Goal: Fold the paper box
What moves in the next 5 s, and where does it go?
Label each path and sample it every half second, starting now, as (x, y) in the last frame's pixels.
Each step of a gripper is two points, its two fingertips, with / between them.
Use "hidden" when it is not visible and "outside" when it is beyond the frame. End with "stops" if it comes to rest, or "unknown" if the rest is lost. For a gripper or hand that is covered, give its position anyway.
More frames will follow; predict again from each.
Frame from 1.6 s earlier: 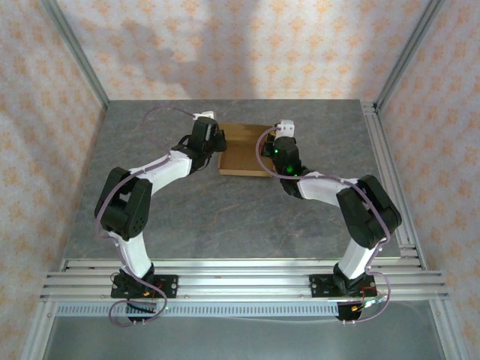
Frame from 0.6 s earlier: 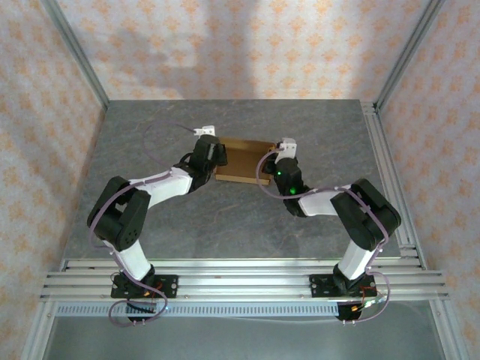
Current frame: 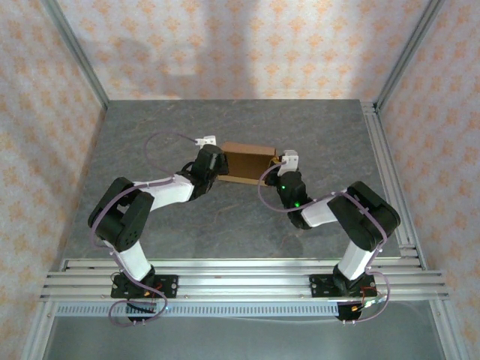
brown cardboard box: (246, 163) (243, 160) (240, 157) (239, 158) (238, 159) (235, 157) (233, 157) stops
robot's left gripper: (219, 156)/(219, 156) (213, 159)/(213, 159) (210, 162)/(210, 162) (210, 161)/(210, 161) (206, 163)/(214, 162) (192, 185)/(214, 185) (189, 162)/(209, 153) (205, 162)/(213, 158) (207, 162)/(214, 159) (207, 160)/(210, 158) (206, 160)/(207, 160)
robot's right gripper: (275, 159)/(275, 159) (271, 158)/(278, 157) (271, 172)/(291, 169) (286, 158)/(307, 159) (264, 137)/(282, 141) (259, 156)/(277, 160) (258, 161)/(276, 163) (259, 152)/(278, 154) (255, 146)/(271, 152) (252, 146)/(267, 154) (252, 145)/(266, 153)

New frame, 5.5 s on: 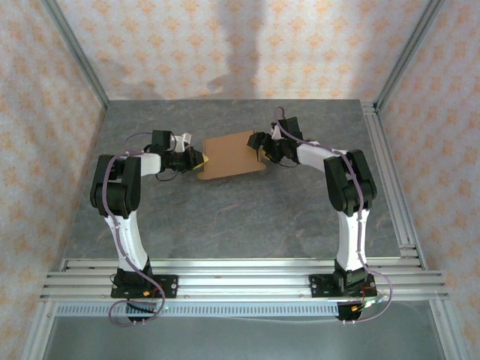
brown cardboard box: (231, 155) (230, 154) (229, 154) (234, 143) (245, 138) (250, 135) (252, 138) (253, 142) (254, 144) (246, 160) (239, 175)
robot's left gripper: (205, 161)/(206, 161) (204, 161)/(205, 160) (199, 164)/(206, 159) (191, 159)/(208, 155) (211, 149)/(235, 166) (212, 144)/(231, 163) (223, 144)/(235, 160) (226, 144)/(233, 155) (229, 150)/(233, 158) (223, 157)/(227, 165) (209, 170)/(212, 178)
robot's right gripper: (248, 144)/(261, 153) (246, 143)/(254, 151) (247, 144)/(252, 149) (251, 135)/(256, 141) (264, 131)/(269, 138) (272, 128)/(275, 135) (271, 134)/(274, 142) (274, 137)/(276, 146) (274, 137)/(277, 147) (281, 137)/(289, 150) (286, 151)/(301, 154)

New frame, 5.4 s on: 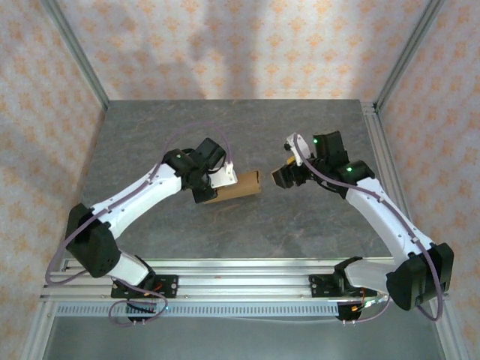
robot's left gripper: (207, 185)/(210, 193) (211, 186)/(213, 194) (212, 186)/(214, 194) (212, 186)/(215, 193) (216, 183)/(218, 191) (217, 182)/(219, 189) (218, 177)/(226, 195) (205, 154)/(228, 173) (185, 165)/(200, 173) (197, 168)/(206, 173) (196, 166)/(204, 171)
robot's right gripper: (274, 174)/(288, 163) (266, 183)/(274, 174) (264, 177)/(268, 173) (265, 173)/(265, 173) (266, 169)/(266, 169) (266, 169)/(266, 169) (267, 167)/(267, 167) stops

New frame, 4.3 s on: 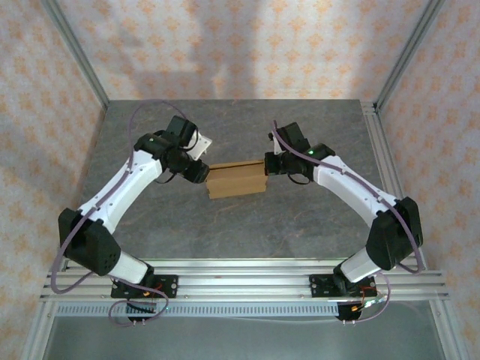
robot's left gripper: (194, 169)/(204, 175) (196, 166)/(204, 171) (198, 167)/(202, 170) (201, 167)/(201, 167) (204, 160)/(205, 160) (205, 165)/(205, 165) (206, 162)/(206, 162) (209, 163)/(210, 164) (206, 165)/(214, 167) (202, 171)/(215, 174) (199, 172)/(221, 176)
robot's right gripper: (268, 165)/(268, 165) (267, 165)/(268, 165) (267, 166)/(267, 166) (266, 166)/(266, 166) (266, 166)/(266, 166) (265, 167)/(266, 167) (260, 167)/(271, 165) (260, 152)/(277, 155) (260, 157)/(275, 162) stops

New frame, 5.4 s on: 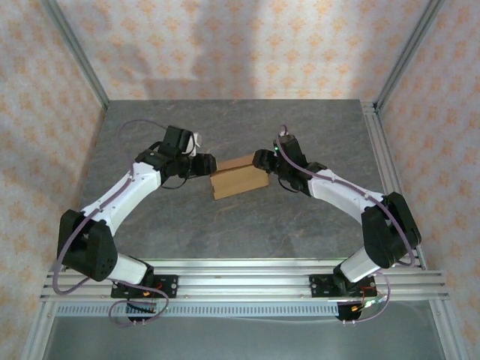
robot's left gripper: (203, 169)/(214, 166) (208, 171)/(213, 169) (208, 168)/(212, 166) (207, 173)/(212, 171) (207, 173)/(213, 171) (202, 176)/(213, 173) (192, 161)/(217, 163) (231, 138)/(245, 159) (253, 154)/(260, 174) (254, 163)/(257, 174) (252, 162)/(254, 171)
robot's right gripper: (257, 158)/(270, 162) (256, 158)/(270, 162) (264, 158)/(268, 160) (260, 157)/(271, 163) (268, 161)/(269, 162) (263, 159)/(274, 164) (268, 152)/(286, 158) (284, 160)/(304, 163) (277, 177)/(294, 171) (276, 182)/(293, 175) (276, 183)/(293, 176)

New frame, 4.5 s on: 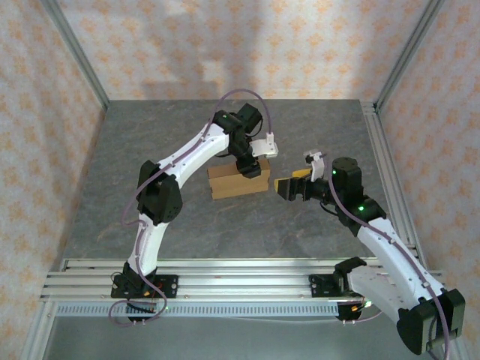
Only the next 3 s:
brown cardboard box: (239, 179) (236, 172) hidden (214, 160) stops
robot's left gripper: (254, 163)/(257, 174) (252, 162)/(254, 171) (235, 146)/(237, 156) (229, 141)/(235, 163) (200, 134)/(221, 153) (146, 168)/(175, 171) (145, 173)/(172, 173)
robot's right gripper: (276, 182)/(293, 175) (276, 183)/(293, 176) (275, 183)/(292, 177) (275, 183)/(291, 177) (276, 173)/(296, 168) (317, 155)/(342, 160) (325, 168)/(349, 175)

